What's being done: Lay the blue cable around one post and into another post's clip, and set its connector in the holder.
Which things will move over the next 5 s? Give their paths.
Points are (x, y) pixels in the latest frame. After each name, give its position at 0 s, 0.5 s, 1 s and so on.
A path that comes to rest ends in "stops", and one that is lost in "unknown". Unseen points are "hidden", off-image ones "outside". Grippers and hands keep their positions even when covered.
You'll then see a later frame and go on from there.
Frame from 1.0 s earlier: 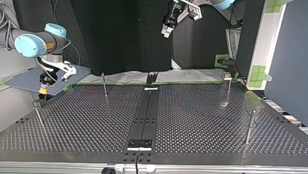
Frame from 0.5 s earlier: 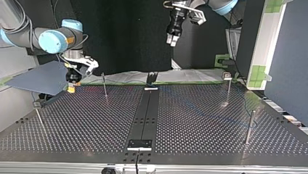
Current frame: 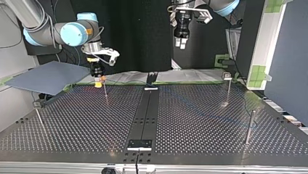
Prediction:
robot's left gripper: (180, 46) (187, 48) (190, 47) stops
robot's right gripper: (100, 81) (119, 70) (117, 69) (119, 64) (126, 58) (129, 56) stops

